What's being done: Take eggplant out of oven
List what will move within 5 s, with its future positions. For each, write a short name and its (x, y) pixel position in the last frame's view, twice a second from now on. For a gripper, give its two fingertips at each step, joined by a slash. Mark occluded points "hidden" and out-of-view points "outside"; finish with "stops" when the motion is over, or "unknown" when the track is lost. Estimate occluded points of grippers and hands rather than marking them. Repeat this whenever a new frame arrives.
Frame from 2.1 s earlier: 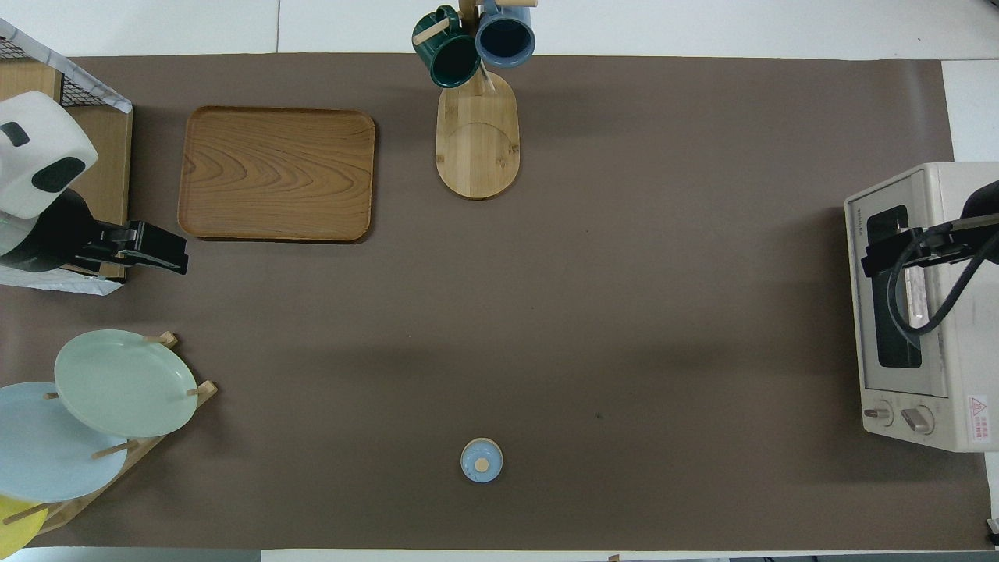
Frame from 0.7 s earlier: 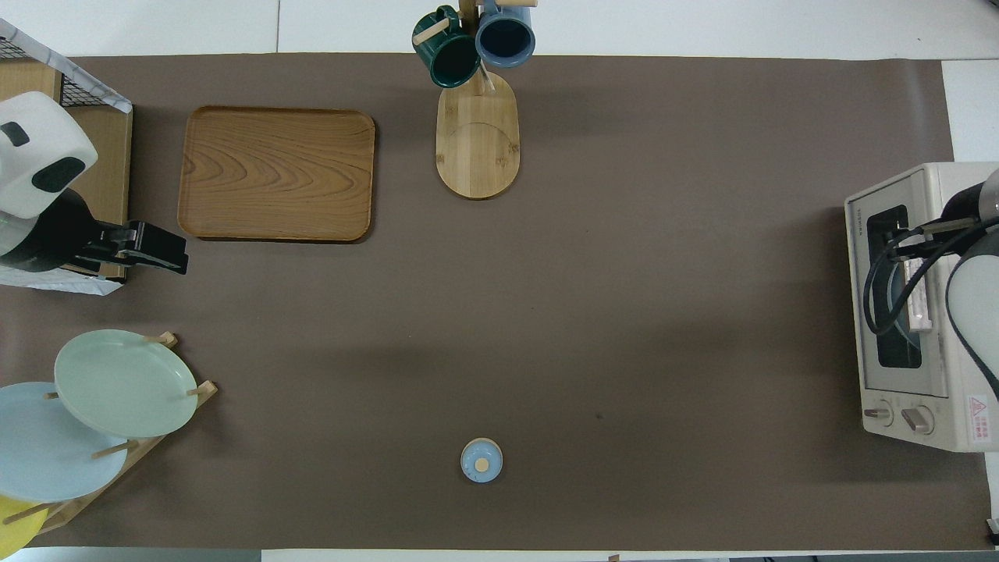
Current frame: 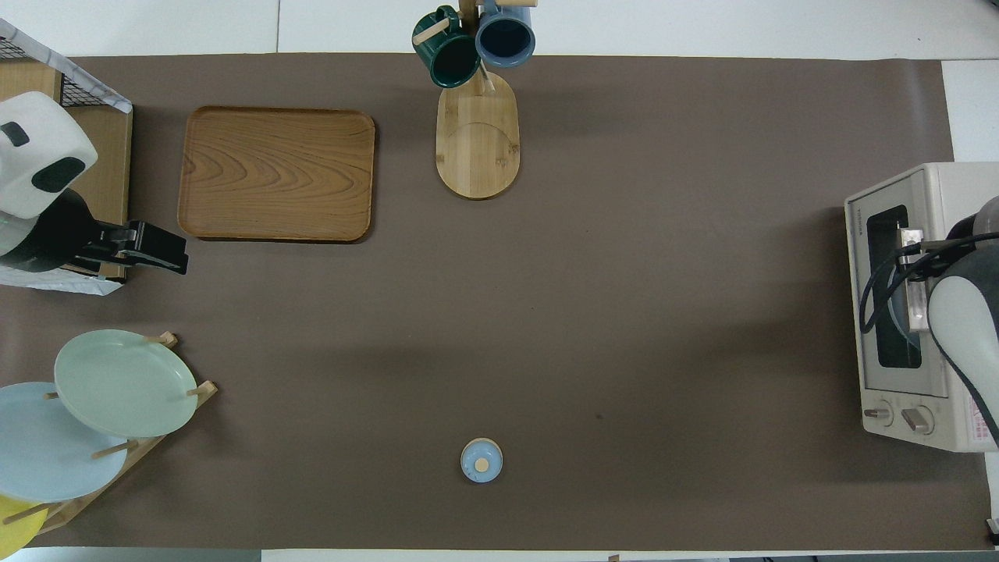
toaster oven door: (894, 284) (894, 284) (893, 284) (877, 284) (848, 287) (819, 290) (815, 292) stops
robot's right gripper: (919, 271)/(918, 271) (920, 277)/(919, 277) (916, 276)/(915, 276) (875, 274)/(874, 275) (797, 269)/(796, 269) (768, 273)/(768, 273) (749, 277)/(748, 278) (719, 274)/(718, 275) (794, 274)/(768, 275) (843, 296)/(813, 295) (829, 304)/(826, 304)

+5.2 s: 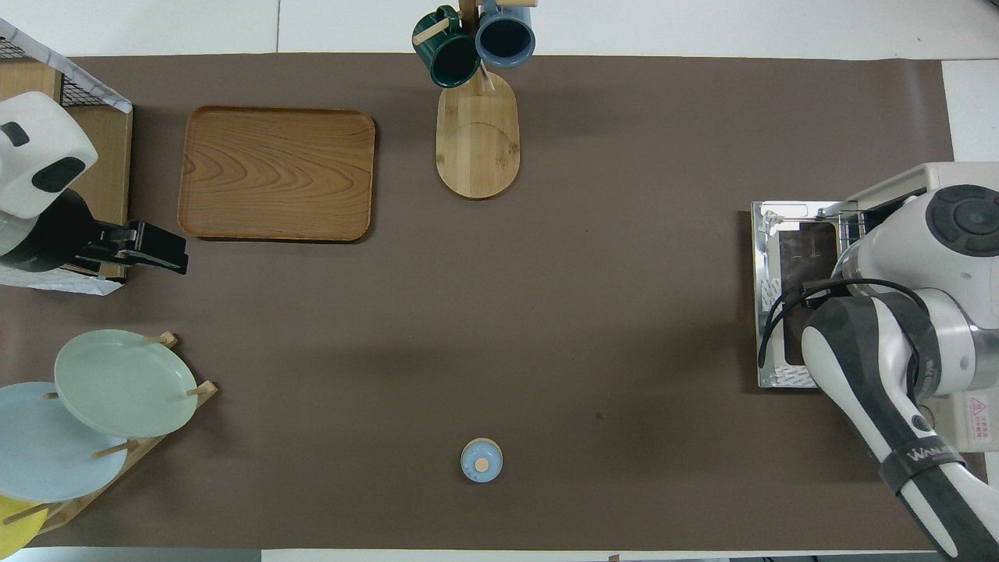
toaster oven door: (809, 293) (809, 293) (809, 293) (809, 293) (809, 293) (809, 293) (809, 293) (809, 293) hidden hidden (894, 284)
light blue plate: hidden hidden (598, 293) (506, 324) stops
dark purple eggplant: hidden hidden (617, 286) (521, 319) (524, 314) stops
robot's left gripper: (177, 263)/(94, 261) (177, 263)/(94, 261) (177, 263)/(94, 261) (177, 263)/(94, 261) (177, 263)/(94, 261) (179, 263)/(97, 261) (189, 261)/(106, 263) (344, 281)/(275, 298) (448, 297)/(396, 326) (475, 313)/(433, 343) (481, 325)/(446, 348)
robot's right gripper: (833, 303)/(830, 303) (705, 292)/(703, 292) (516, 301)/(514, 301) (448, 327)/(447, 327) (471, 309)/(447, 309) (616, 266)/(615, 266) (706, 288)/(705, 288) (736, 292)/(735, 292) (754, 288)/(754, 288) (873, 273)/(872, 273) (913, 280)/(913, 280)

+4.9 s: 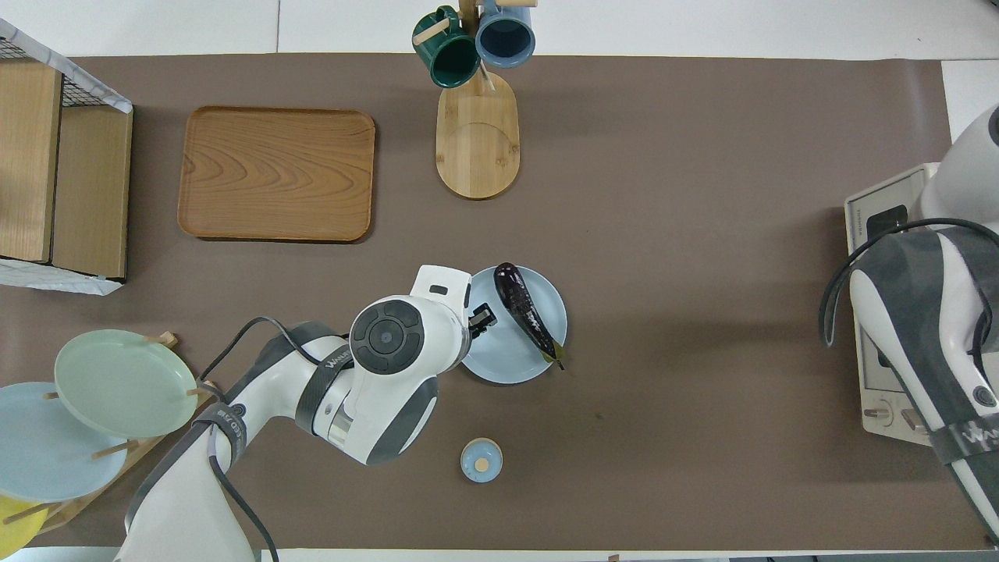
dark purple eggplant: (526, 312) (526, 312) (526, 312) (526, 312) (525, 317) (516, 312) (491, 296) (457, 277) (424, 250) (364, 219) (276, 186)
robot's left gripper: (480, 324)/(445, 347) (488, 303)/(441, 330) (524, 300)/(472, 325) (536, 300)/(487, 323) (539, 309)/(500, 327) (531, 315)/(512, 324) (481, 283)/(460, 293) (475, 279)/(453, 289) (420, 237)/(398, 247) (387, 223)/(365, 231) (278, 189)/(256, 195)
robot's right gripper: (912, 278)/(912, 278) (907, 255)/(903, 256) (904, 254)/(874, 259) (935, 244)/(857, 257) (927, 240)/(849, 254) (929, 239)/(850, 253) (929, 238)/(850, 253) (929, 238)/(851, 253) (930, 238)/(851, 253) (940, 239)/(860, 253) (944, 240)/(864, 253)

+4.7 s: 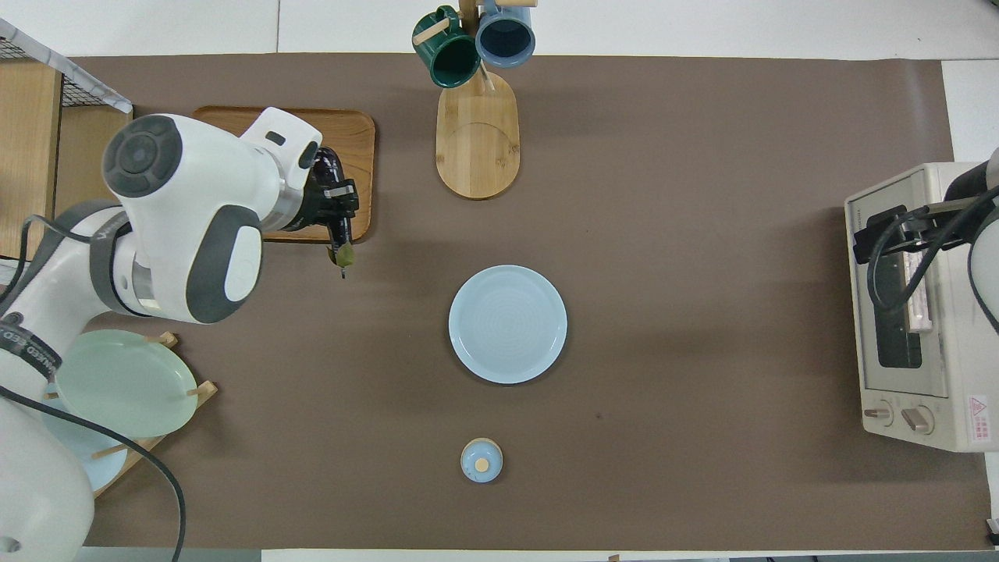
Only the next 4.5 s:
dark purple eggplant: (334, 206) (262, 179) (270, 169) (284, 172) (297, 173) stops
robot's left gripper: (342, 207)/(320, 214) (274, 176)/(253, 181) (281, 172)/(261, 175) (286, 168)/(244, 174) (264, 151)/(208, 162) (212, 178)/(148, 191) (178, 238)/(104, 251) (190, 269)/(113, 277) (176, 253)/(96, 261) unknown

